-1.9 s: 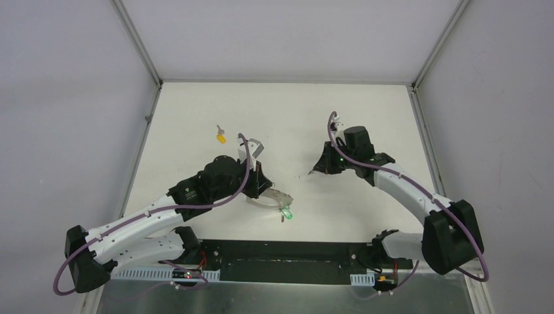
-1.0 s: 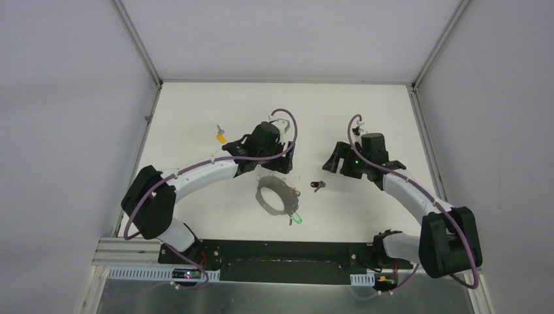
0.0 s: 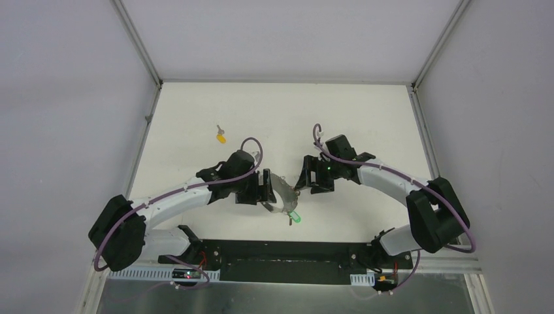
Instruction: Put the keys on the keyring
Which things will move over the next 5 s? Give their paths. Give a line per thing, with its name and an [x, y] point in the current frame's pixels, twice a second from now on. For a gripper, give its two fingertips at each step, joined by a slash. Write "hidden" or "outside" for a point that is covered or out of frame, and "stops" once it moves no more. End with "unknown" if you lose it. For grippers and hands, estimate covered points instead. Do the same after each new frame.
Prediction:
large metal keyring with tagged keys: [277, 196] [277, 196] [277, 196] [277, 196] [277, 196] [277, 197] [277, 194] [278, 195] [285, 201] [289, 200] [292, 204]
robot's left gripper: [259, 200]/[276, 199] [269, 184]/[277, 183] [293, 193]/[296, 194] [290, 191]/[294, 192] [294, 198]/[298, 199] [298, 205]/[298, 205] [298, 199]/[298, 199] [295, 189]/[295, 189] [288, 185]/[288, 185] stops
robot's right gripper: [295, 189]/[310, 191] [296, 191]/[304, 193] [309, 193]/[314, 195] [313, 192]/[317, 194] [312, 191]/[316, 193] [311, 191]/[316, 193] [310, 188]/[318, 191] [307, 175]/[316, 174] [308, 176]/[312, 160] [296, 191]/[295, 177] [289, 185]/[289, 184]

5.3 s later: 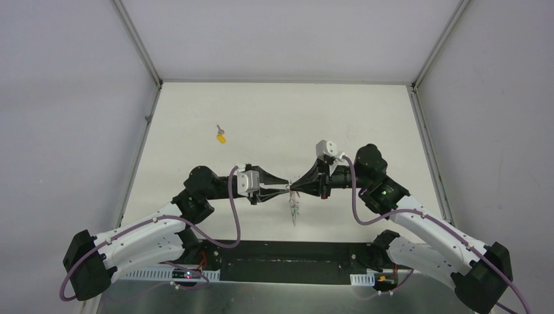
large metal keyring with tagged keys: [293, 204] [293, 197] [299, 211] [301, 211] [298, 197] [303, 199] [302, 203] [300, 201] [301, 200] [297, 199] [303, 193]
robot's left gripper: [289, 183]/[289, 187] [286, 177]/[288, 187] [301, 190]/[301, 196] [303, 191]/[303, 191] [299, 184]/[299, 184] [303, 180]/[303, 180] [302, 180]/[302, 180] [301, 181]/[301, 181] [301, 182]/[301, 182] [293, 174]/[294, 192] [279, 160]/[291, 184]
robot's right gripper: [290, 187]/[290, 187] [298, 185]/[298, 185] [303, 191]/[303, 191] [303, 193]/[303, 193] [304, 195]/[309, 178] [301, 181]/[302, 174] [303, 180]/[303, 177] [302, 181]/[302, 178] [301, 182]/[301, 182] [300, 184]/[300, 184] [308, 175]/[308, 175]

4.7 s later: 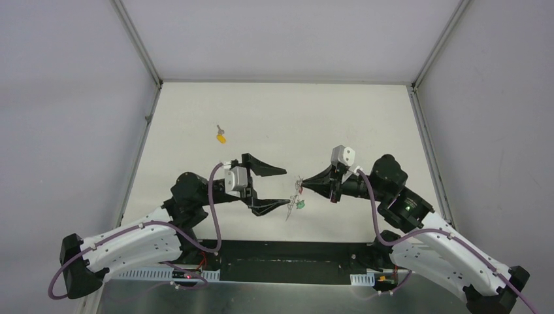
large metal keyring with tagged keys: [295, 199] [314, 186] [342, 173] [353, 174] [353, 173] [357, 175] [363, 178] [362, 179] [347, 187] [322, 202] [305, 204]
key with black tag: hidden [318, 186] [318, 186] [318, 186] [318, 186] [318, 186] [319, 186] [316, 186] hidden hidden [271, 169]
robot's left gripper: [286, 171]/[289, 196] [282, 156]/[300, 172] [298, 172]/[316, 170] [324, 175]/[326, 174] [319, 184]/[323, 183] [325, 185]/[328, 185] [325, 187]/[329, 187] [326, 187]/[326, 187] [304, 178]/[304, 178] [269, 165]/[269, 165] [272, 180]/[272, 180]
robot's right gripper: [301, 182]/[302, 182] [320, 165]/[320, 165] [361, 155]/[361, 155] [371, 158]/[371, 158] [374, 158]/[374, 158] [374, 158]/[374, 158] [374, 158]/[374, 158] [372, 160]/[372, 160] [359, 165]/[359, 165] [326, 182]/[326, 182] [303, 189]/[303, 189]

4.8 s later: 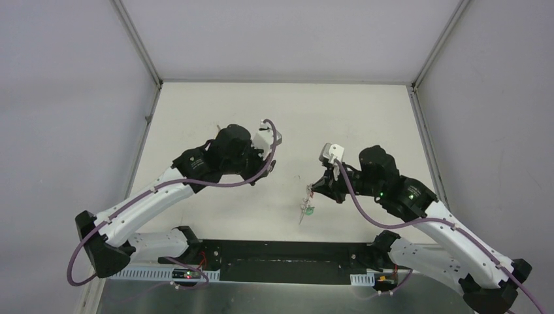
large metal keyring with tagged keys: [306, 204] [303, 204] [307, 203] [325, 199] [324, 198] [323, 198] [324, 198] [320, 199] [304, 209] [298, 215] [293, 217]
key with black tag: [271, 169] hidden hidden hidden hidden [279, 192] [279, 192] [271, 193] [264, 174] hidden hidden
robot's left gripper: [270, 172]/[270, 172] [272, 182]/[272, 182] [275, 191]/[275, 191] [278, 193]/[278, 193] [274, 191]/[275, 193] [274, 192]/[276, 194] [276, 196]/[277, 197] [273, 193]/[273, 193] [265, 165]/[265, 165] [276, 181]/[276, 181] [284, 193]/[284, 193]
robot's right gripper: [312, 187]/[312, 187] [300, 190]/[300, 190] [316, 184]/[316, 184] [332, 181]/[332, 181] [332, 180]/[332, 180] [332, 180]/[332, 180] [333, 180]/[333, 180] [331, 183]/[331, 183] [310, 192]/[310, 192] [297, 198]/[297, 198] [294, 202]/[294, 202]

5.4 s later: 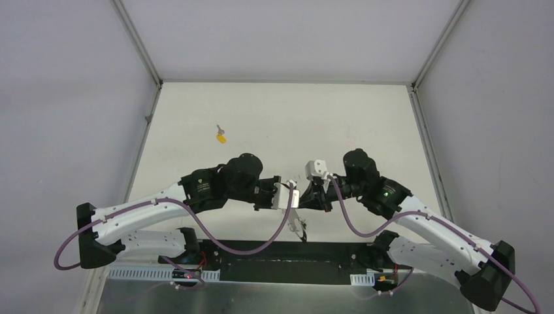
robot's left gripper: [289, 199]/[289, 199] [293, 202]/[293, 202] [292, 204]/[292, 204] [292, 205]/[292, 205] [290, 204]/[290, 204] [289, 204]/[289, 204] [290, 205]/[290, 205] [287, 196]/[287, 206] [294, 200]/[295, 209] [294, 199]/[295, 205] [298, 205]/[298, 205]

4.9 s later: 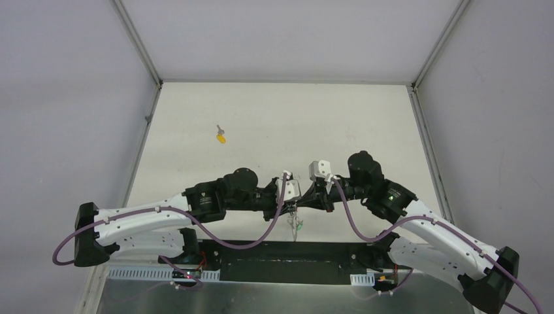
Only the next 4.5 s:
large metal keyring with tagged keys: [294, 222] [294, 221] [290, 216] [283, 214] [281, 215] [281, 216] [282, 216] [284, 215] [286, 214] [283, 211]
robot's left gripper: [298, 204]/[298, 206] [296, 203]/[296, 203] [291, 200]/[291, 200] [286, 198]/[286, 198] [284, 198]/[284, 198] [286, 198]/[286, 198] [275, 187]/[278, 200] [284, 198]/[285, 204] [286, 199]/[286, 199] [285, 193]/[285, 193]
robot's right gripper: [296, 203]/[296, 203] [296, 205]/[296, 201] [296, 200]/[298, 188] [290, 196]/[290, 191] [285, 199]/[285, 193] [283, 197]/[283, 197] [285, 197]/[285, 197] [285, 197]/[285, 197] [285, 197]/[285, 197] [288, 205]/[288, 184]

